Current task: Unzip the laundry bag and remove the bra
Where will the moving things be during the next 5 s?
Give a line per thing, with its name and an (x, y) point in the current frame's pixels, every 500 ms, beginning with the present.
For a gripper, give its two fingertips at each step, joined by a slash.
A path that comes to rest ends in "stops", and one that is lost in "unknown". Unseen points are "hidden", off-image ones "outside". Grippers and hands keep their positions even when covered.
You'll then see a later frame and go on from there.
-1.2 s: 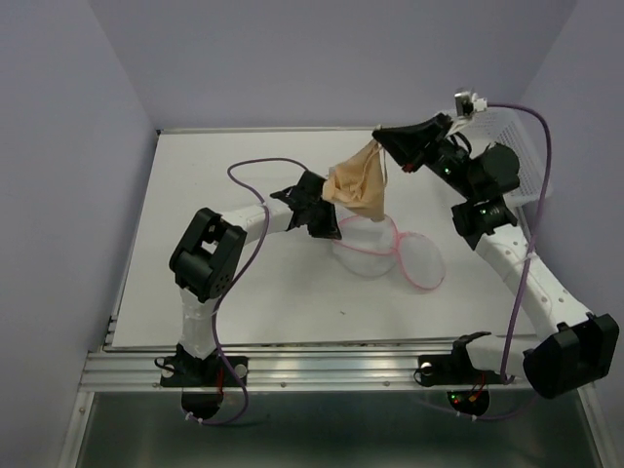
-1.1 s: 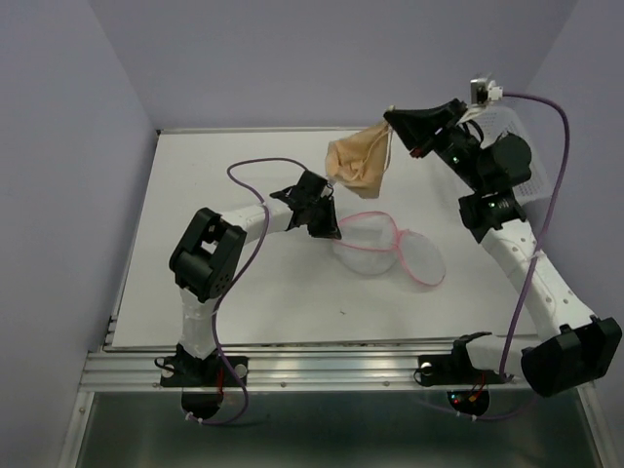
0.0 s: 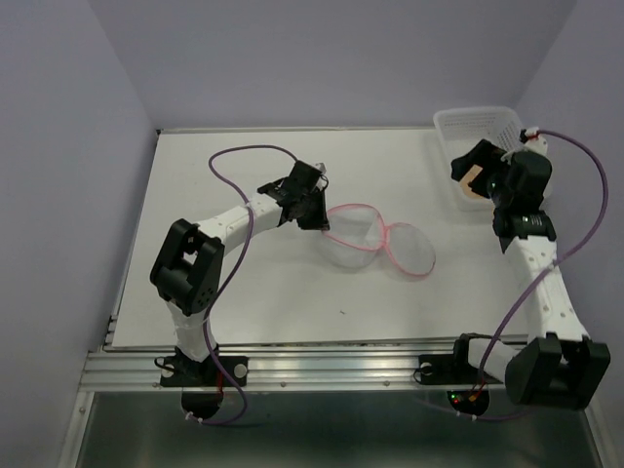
white mesh laundry bag with pink trim: (376, 242) (376, 241) (377, 238) (373, 216) (359, 214) (352, 212) (353, 210) (348, 217) (343, 222) stops
robot's left gripper: (329, 228)/(329, 228) (329, 227)/(329, 227) (331, 223)/(331, 223) (332, 219)/(333, 219) (340, 219)/(340, 219) (338, 226)/(338, 226) (339, 224)/(339, 224) (337, 224)/(339, 224) (294, 234)/(310, 227) (263, 218)/(289, 205) (213, 202)/(241, 184)
robot's right gripper: (453, 162)/(481, 175) (428, 236)/(454, 249) (427, 254)/(430, 254) (429, 204)/(429, 204) (374, 192)/(374, 192) (380, 178)/(380, 178) (385, 172)/(386, 172) (346, 205)/(358, 197) (312, 216)/(334, 202) (415, 207)/(446, 218) (449, 227)/(478, 246)

